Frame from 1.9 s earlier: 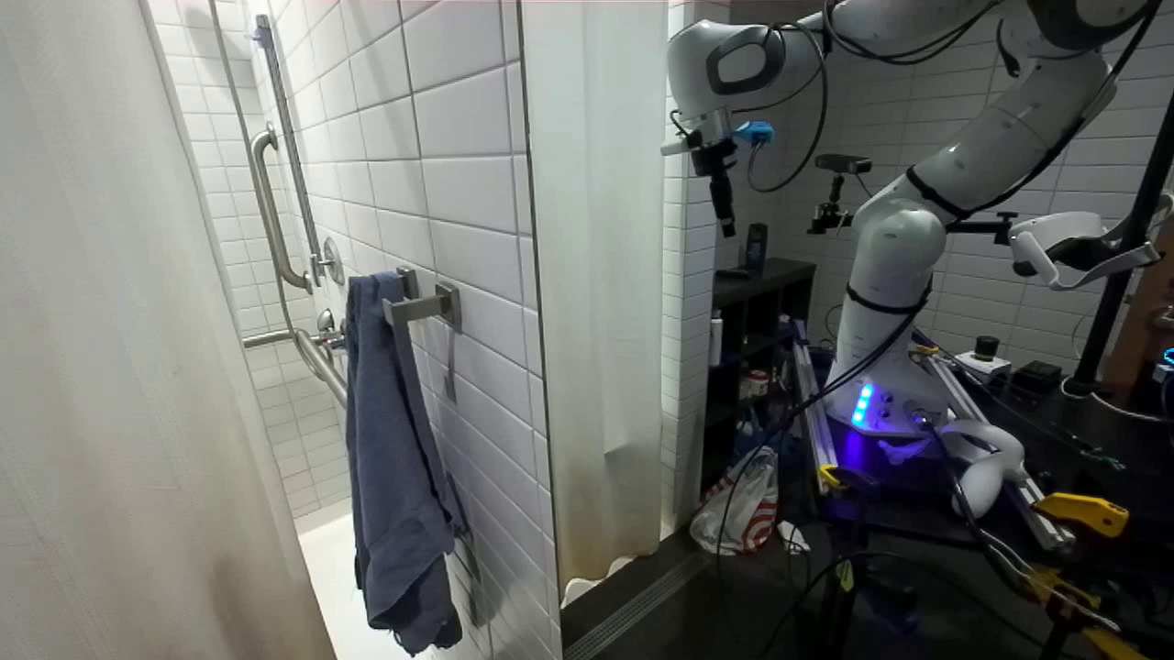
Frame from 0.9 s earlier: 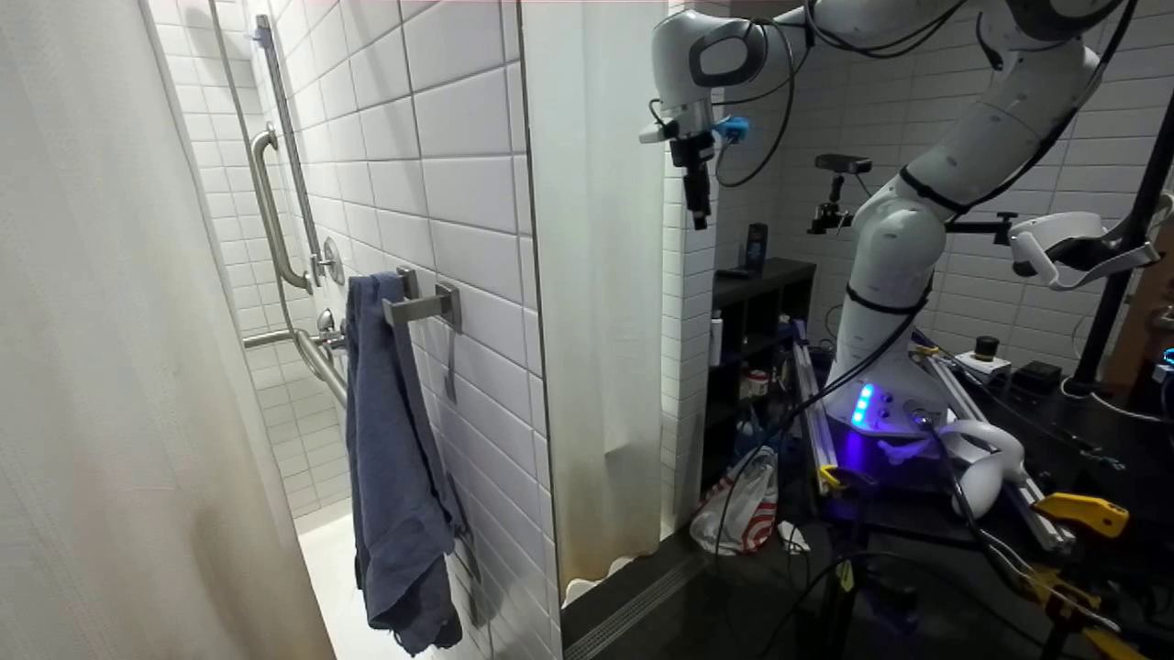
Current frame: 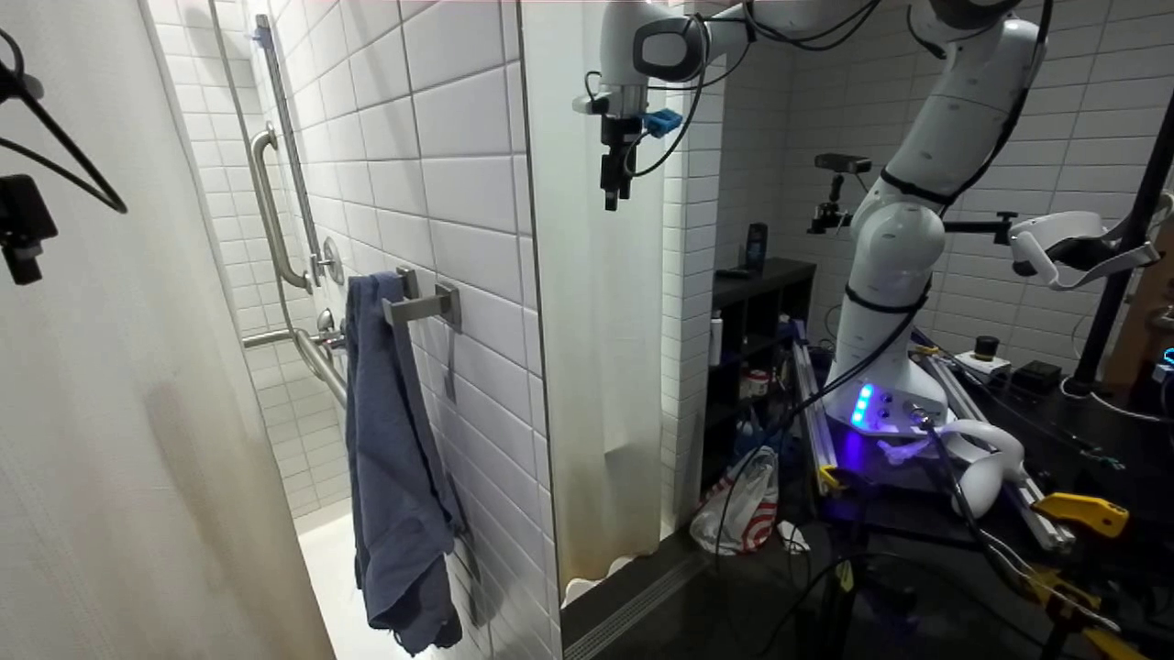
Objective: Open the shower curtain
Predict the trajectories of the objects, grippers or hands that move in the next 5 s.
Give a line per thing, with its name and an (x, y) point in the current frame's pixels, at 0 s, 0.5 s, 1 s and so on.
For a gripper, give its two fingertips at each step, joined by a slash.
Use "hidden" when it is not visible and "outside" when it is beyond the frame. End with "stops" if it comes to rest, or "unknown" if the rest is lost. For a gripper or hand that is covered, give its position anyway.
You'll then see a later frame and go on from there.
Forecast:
black robot gripper: (0, 268)/(27, 279) (0, 269)/(27, 280) (13, 257)/(61, 271) (46, 236)/(118, 251) (83, 216)/(170, 232) (118, 205)/(195, 221) (124, 205)/(200, 222) (136, 208)/(211, 224) (155, 210)/(226, 226) (167, 213)/(236, 230) (176, 223)/(231, 237)

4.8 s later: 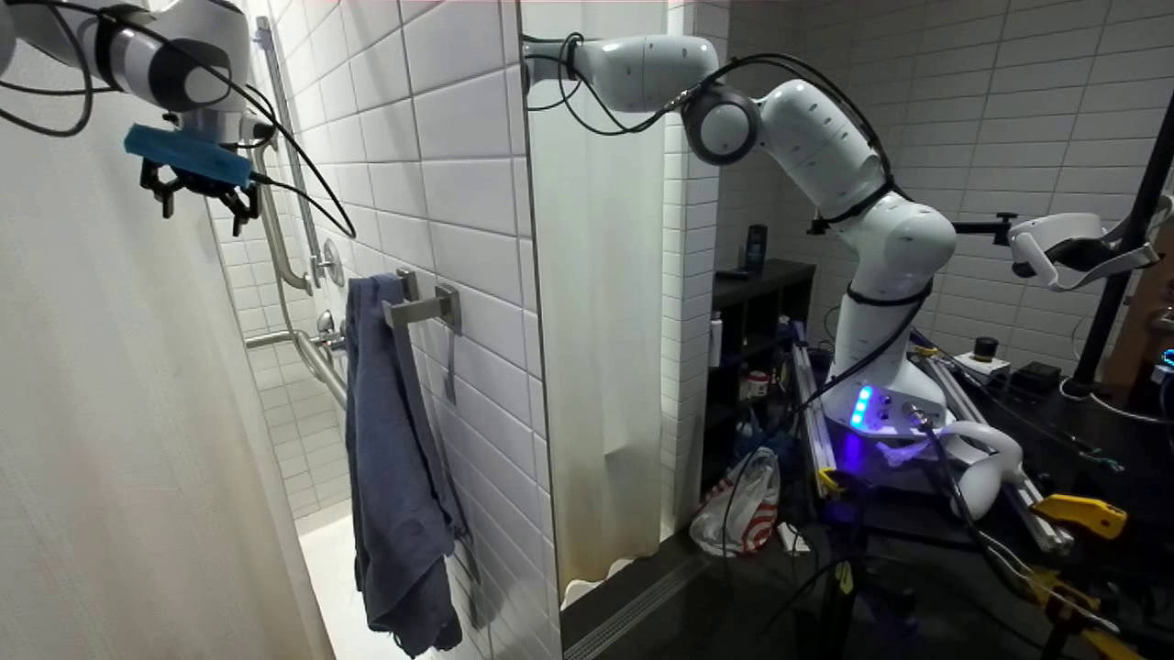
white shower curtain: (121, 370) (121, 370) (121, 372) (114, 377) (107, 383) (100, 391) (93, 402) (85, 418) (82, 429) (85, 424) (97, 389)
black robot gripper: (167, 216)/(235, 235) (190, 231)/(225, 240) (205, 233)/(213, 235) (172, 238)/(180, 240) (138, 243)/(147, 245) (102, 245)/(113, 246) (72, 248)/(83, 250) (44, 252)/(56, 253) (29, 254)/(42, 256) (26, 261)/(53, 267) (53, 268)/(117, 284)

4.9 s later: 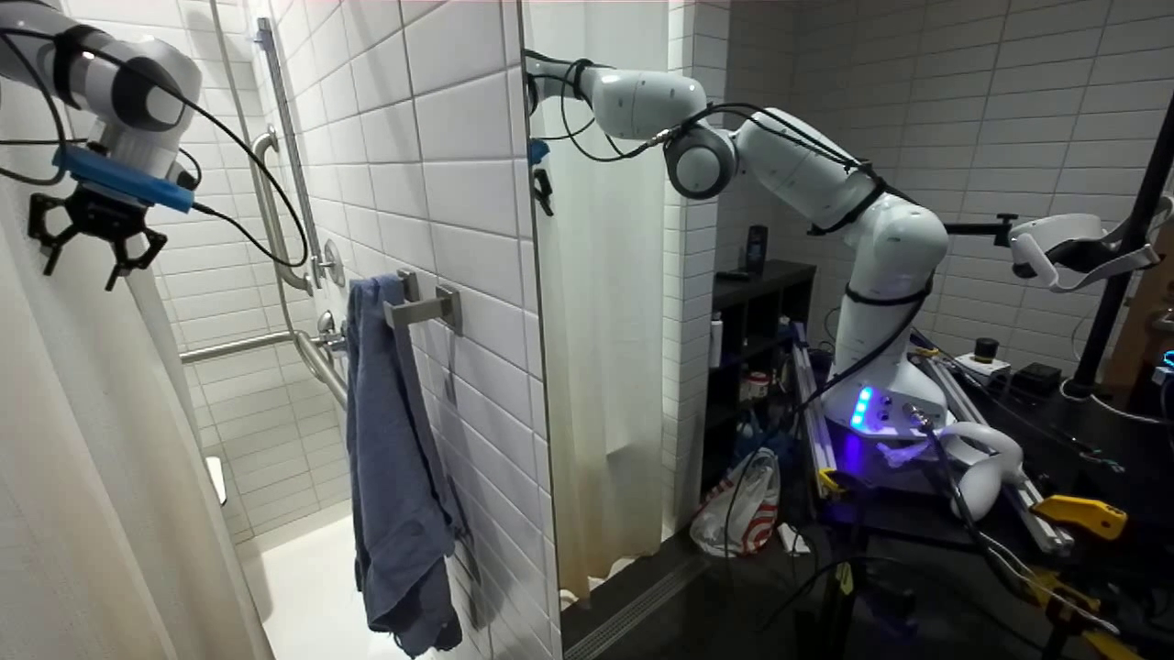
white shower curtain: (95, 391) (104, 379) (101, 379) (102, 379) (104, 379) (103, 379) (100, 382) (98, 385) (94, 397) (85, 420) (81, 447)
black robot gripper: (48, 273)/(108, 288) (85, 239)/(173, 260) (92, 220)/(182, 235) (90, 199)/(177, 217) (94, 196)/(178, 214) (95, 204)/(178, 220) (94, 222)/(162, 234) (97, 240)/(135, 247) (89, 248)/(105, 251) (63, 251)/(70, 255) (35, 251)/(42, 255)

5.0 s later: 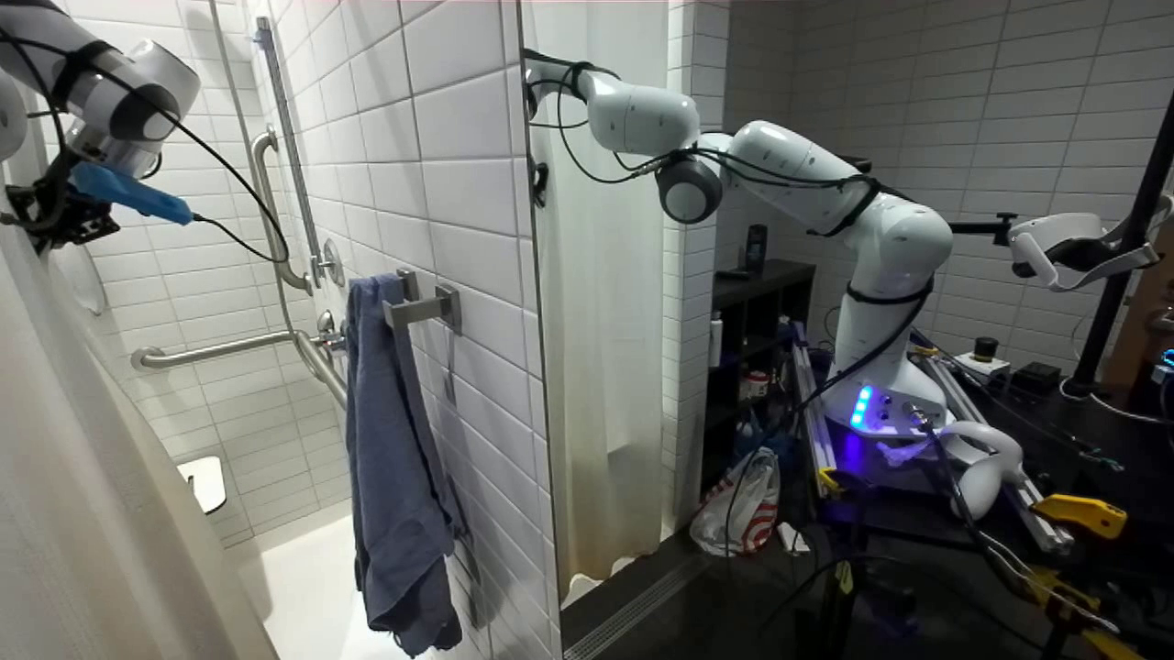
white shower curtain: (81, 447) (79, 489) (74, 519) (68, 548) (63, 572) (60, 580) (59, 581) (59, 581) (59, 581) (57, 586) (52, 599)
black robot gripper: (35, 251)/(42, 255) (6, 251)/(13, 255) (2, 256)/(7, 259) (1, 260)/(3, 264) (0, 264)/(0, 268) outside outside outside outside outside outside

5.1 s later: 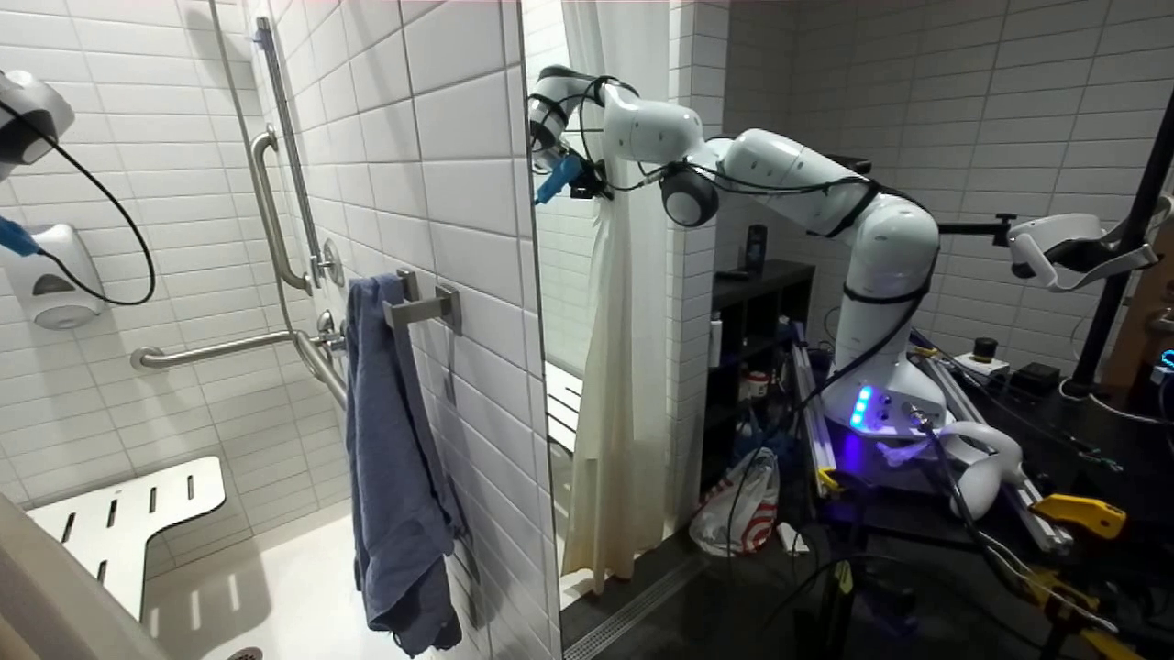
white shower curtain: (51, 601) (35, 618) (15, 642) (9, 649) (8, 651) (6, 654) (6, 655) (6, 655) hidden hidden hidden

